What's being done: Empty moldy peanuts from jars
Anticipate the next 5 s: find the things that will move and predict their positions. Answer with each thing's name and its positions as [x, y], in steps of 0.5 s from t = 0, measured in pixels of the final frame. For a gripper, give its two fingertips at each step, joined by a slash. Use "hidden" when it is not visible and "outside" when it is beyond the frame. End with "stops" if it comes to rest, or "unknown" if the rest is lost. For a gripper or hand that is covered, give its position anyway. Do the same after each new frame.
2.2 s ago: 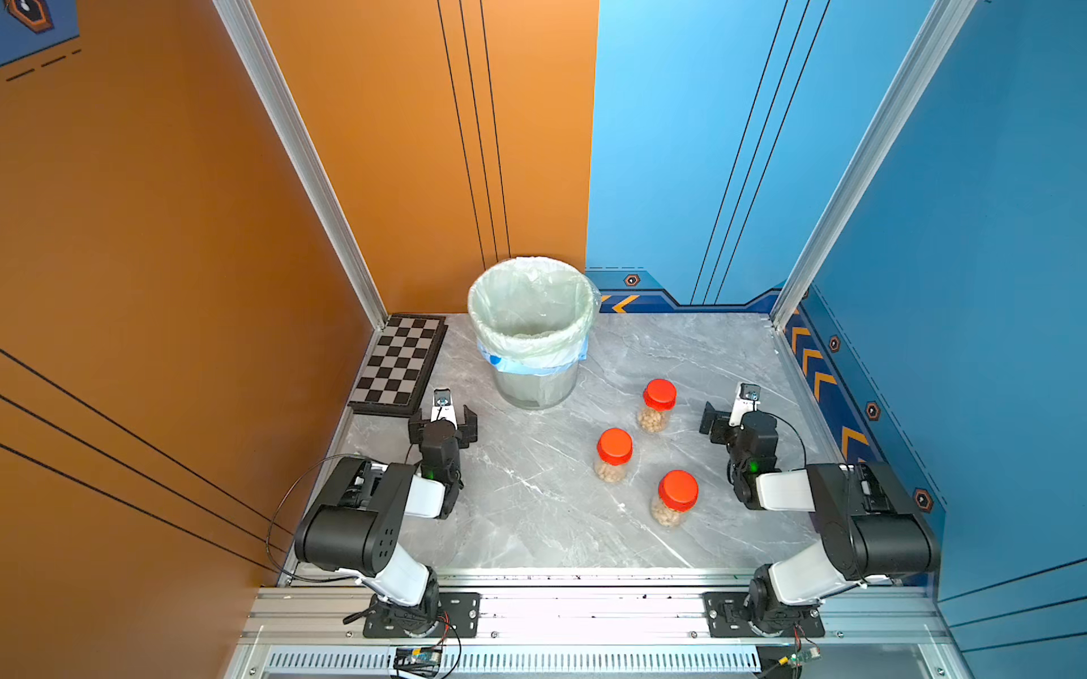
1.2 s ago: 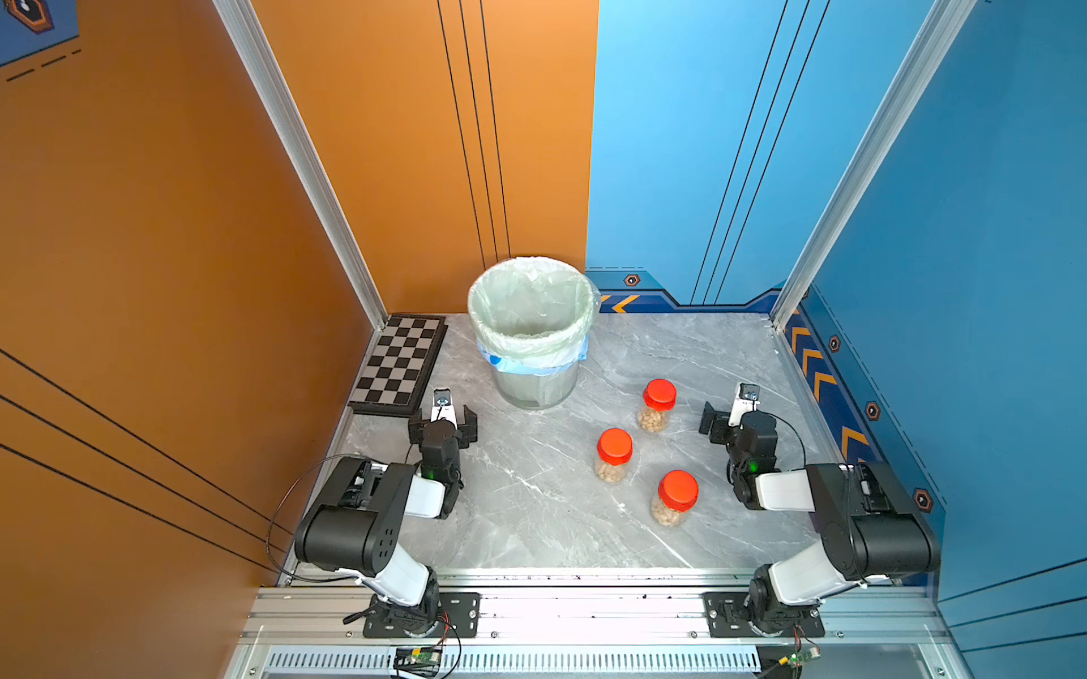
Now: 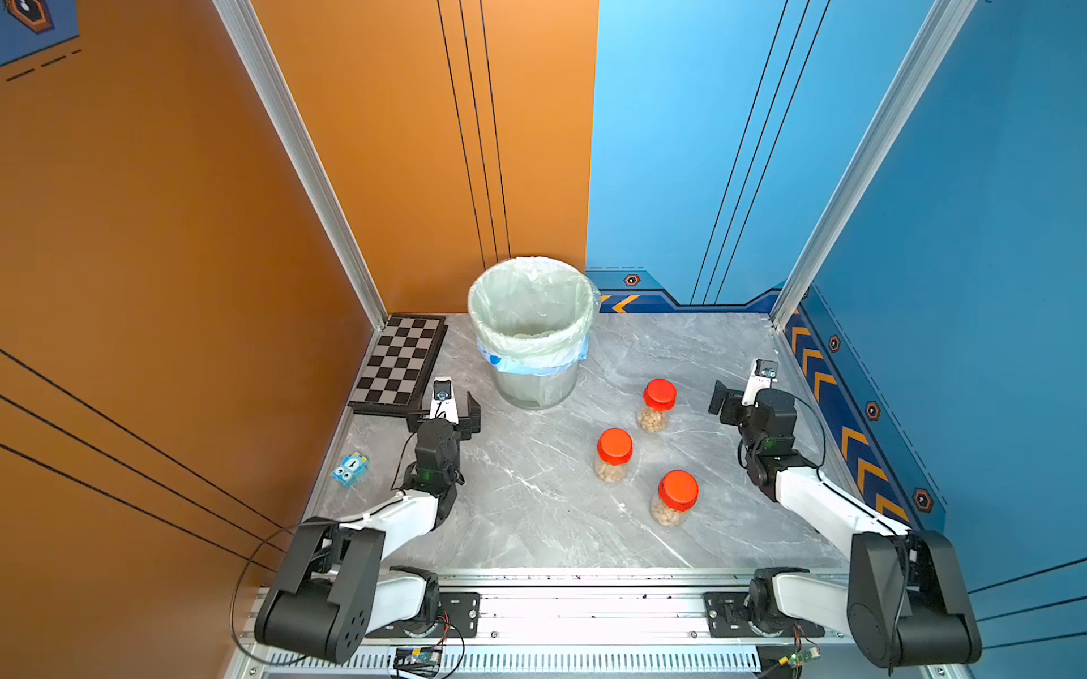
robot's left gripper: [422, 396]/[467, 395] [473, 381]/[518, 390] [515, 412]/[555, 433] [524, 417]/[564, 440] [523, 420]/[563, 443] [518, 418]/[558, 440] [522, 420]/[561, 441] stops
robot's right gripper: [718, 383]/[763, 390] [698, 380]/[743, 385] [687, 398]/[730, 403] [673, 424]/[715, 423] [649, 443]/[688, 434] [663, 440]/[705, 431] [687, 480]/[725, 483] [682, 504]/[722, 505] [669, 505]/[714, 499] [663, 506]/[707, 499] [655, 503]/[699, 494]

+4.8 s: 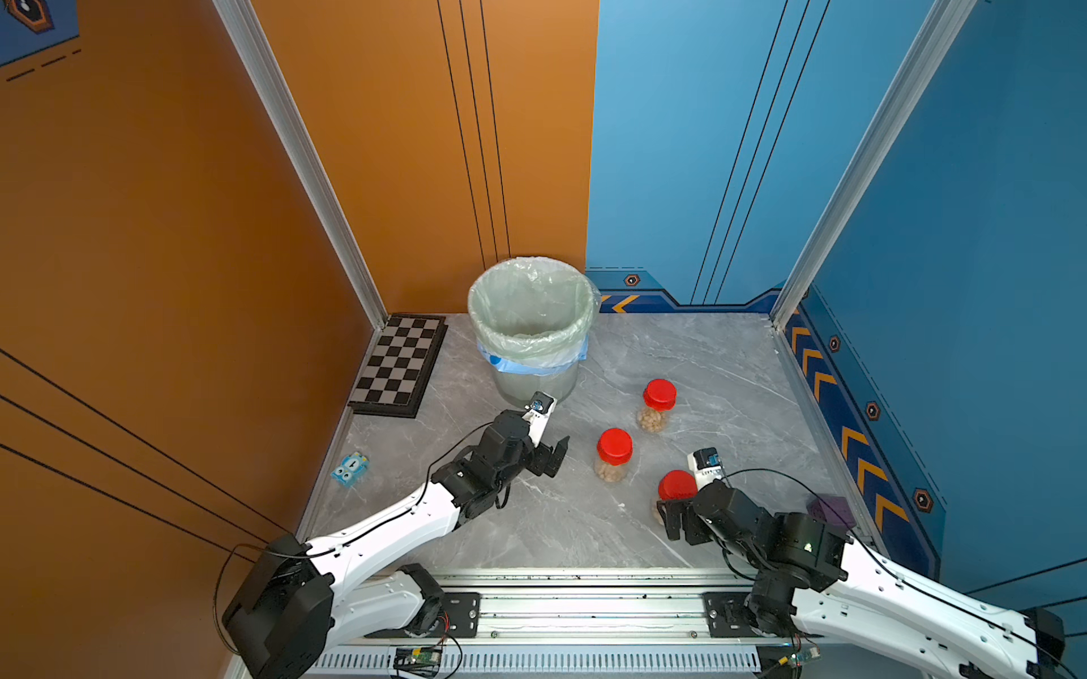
clear plastic peanut jar: [673, 502] [673, 502] [673, 502] [673, 501] [671, 496] [672, 484] [663, 443] [630, 400] [615, 389] [605, 389] [601, 390]
red screw lid: [678, 489] [678, 489] [678, 489] [678, 488] [676, 483] [678, 471] [675, 428] [642, 378] [627, 365] [620, 365] [617, 365]
robot's left gripper: [529, 415]/[567, 439] [530, 415]/[568, 439] [530, 414]/[568, 437] [530, 413]/[568, 437] [529, 413]/[568, 437] [528, 414]/[566, 439] [546, 404]/[582, 435] [580, 383]/[612, 421] [584, 378]/[616, 414] stops
robot's right gripper: [659, 506]/[703, 497] [653, 503]/[698, 493] [652, 500]/[697, 491] [653, 496]/[694, 489] [651, 492]/[684, 487] [653, 485]/[686, 482] [653, 431]/[686, 433] [609, 378]/[642, 377] [599, 379]/[631, 378] [591, 378]/[622, 377] [589, 376]/[619, 377]

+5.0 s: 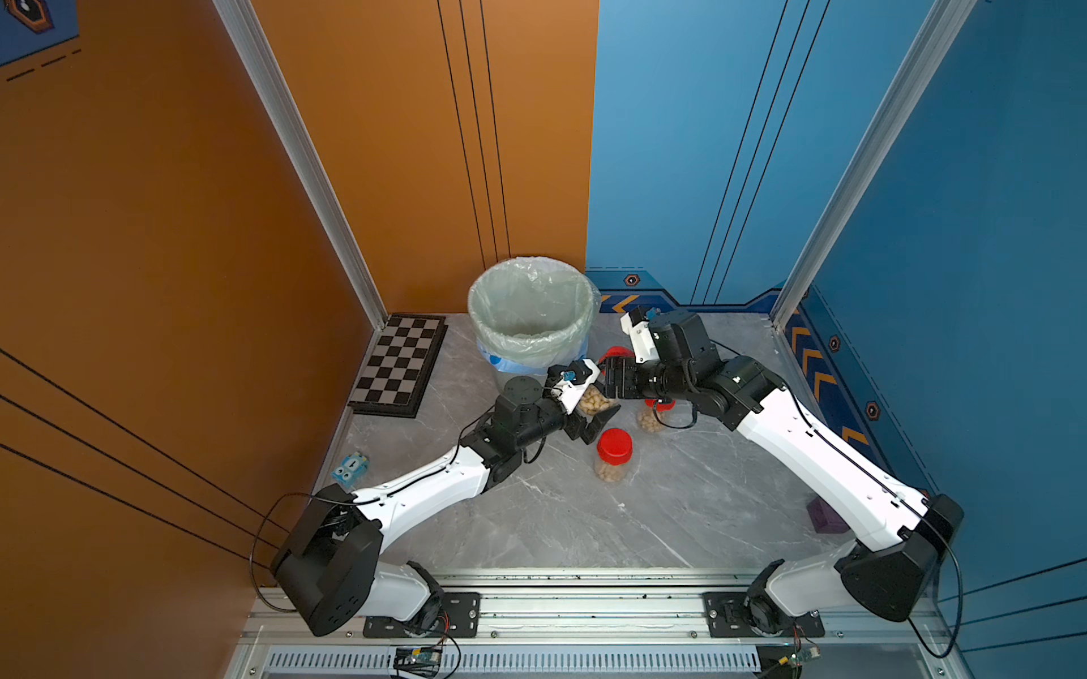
clear plastic peanut jar: [601, 390] [598, 391] [594, 392] [591, 393] [588, 396] [589, 401] [590, 405] stops
red screw lid: [617, 365] [613, 366] [609, 367] [606, 369] [605, 373] [606, 378] [608, 383] stops
robot's left gripper: [587, 370]/[618, 406] [590, 379]/[613, 406] [583, 382]/[606, 409] [582, 382]/[604, 408] [579, 384]/[602, 411] [579, 387]/[602, 414] stops
robot's right gripper: [589, 376]/[619, 377] [587, 376]/[617, 377] [584, 377]/[618, 379] [582, 376]/[620, 379] [583, 373]/[621, 376] [582, 365]/[619, 368] [616, 344]/[646, 359] [608, 365]/[637, 385] [599, 369]/[630, 389] [598, 375]/[629, 391] [596, 382]/[625, 394]

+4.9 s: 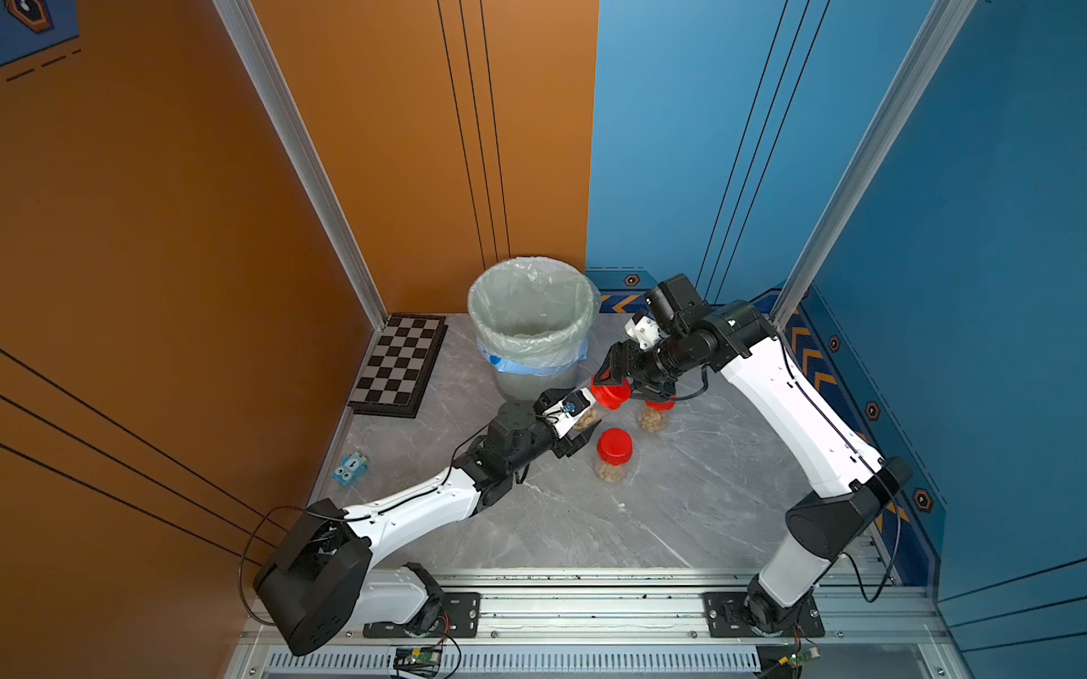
robot's right gripper: [596, 382]/[625, 394] [596, 384]/[623, 389] [591, 391]/[614, 386] [586, 391]/[610, 383] [583, 385]/[616, 375] [609, 338]/[640, 355] [592, 366]/[622, 390] [584, 371]/[615, 393] [583, 374]/[610, 392] stops

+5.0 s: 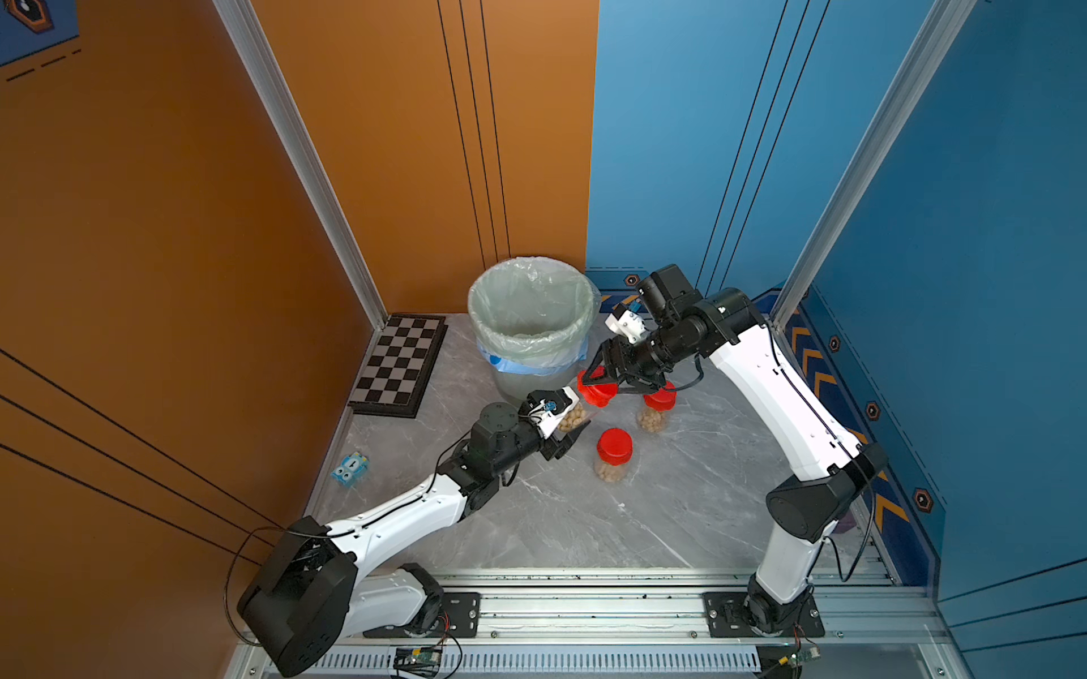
clear plastic peanut jar: [579, 407] [577, 406] [574, 404] [571, 400] [568, 396] [564, 394] [564, 394] [564, 394] [564, 393] [563, 392] [561, 362]
red screw lid: [596, 387] [597, 381] [617, 382] [666, 395] [714, 408] [726, 427] [728, 441] stops
robot's left gripper: [565, 393]/[587, 421] [563, 391]/[586, 420] [562, 393]/[585, 422] [558, 391]/[582, 419] [552, 386]/[577, 413] [548, 385]/[573, 411] [547, 384]/[572, 410] [546, 384]/[571, 410] [545, 383]/[570, 409] [545, 385]/[570, 411] [545, 364]/[571, 391]
robot's right gripper: [585, 381]/[610, 390] [587, 377]/[609, 381] [598, 367]/[619, 371] [647, 359]/[669, 368] [706, 394]/[727, 411] [715, 418]/[737, 436] [717, 435]/[742, 450] [716, 438]/[742, 452] [714, 440]/[745, 455] [711, 433]/[752, 451] [720, 404]/[762, 424]

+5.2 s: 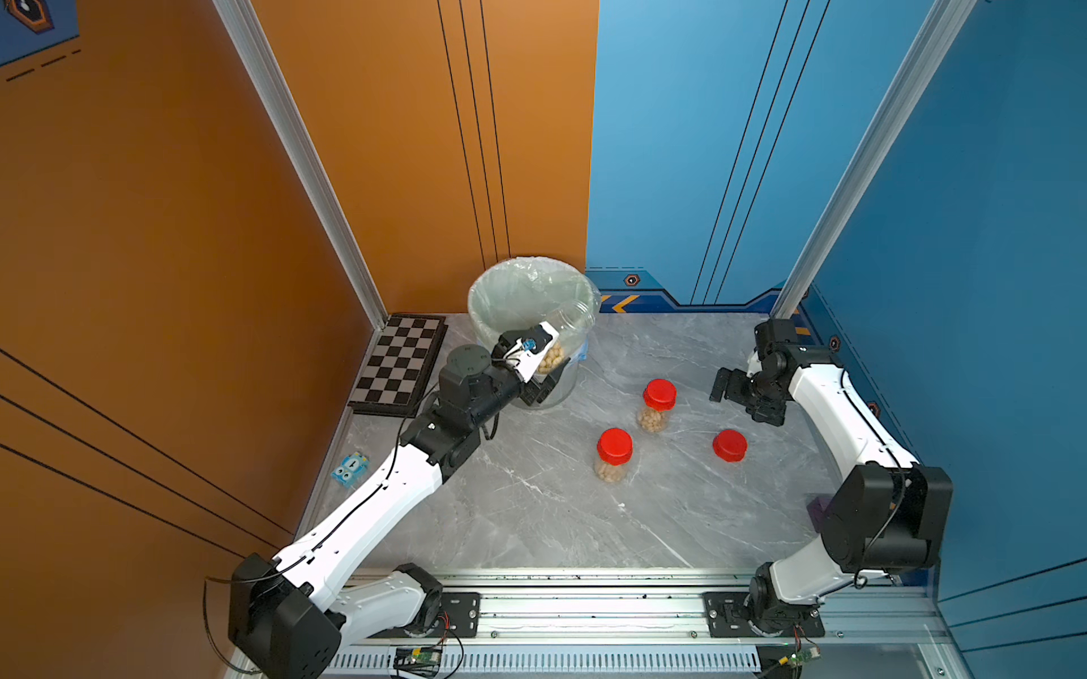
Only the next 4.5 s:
clear plastic peanut jar: [560, 341] [555, 326] [549, 312] [543, 297] [547, 308] [549, 314] [545, 301] [530, 279] [511, 271] [504, 304]
robot's left gripper: [538, 331]/[566, 359] [515, 262]/[543, 291] [502, 256]/[520, 289] [501, 264]/[507, 298] [517, 264]/[510, 296] [523, 267]/[512, 298] [512, 258]/[506, 290] [497, 239]/[505, 274] [472, 248]/[500, 277] [477, 307]/[513, 326]
robot's right gripper: [712, 398]/[754, 416] [708, 400]/[748, 419] [716, 407]/[756, 427] [719, 415]/[758, 436] [719, 414]/[755, 437] [716, 410]/[751, 433] [715, 411]/[749, 434] [713, 408]/[746, 433] [705, 383]/[734, 406] [667, 354]/[688, 367]

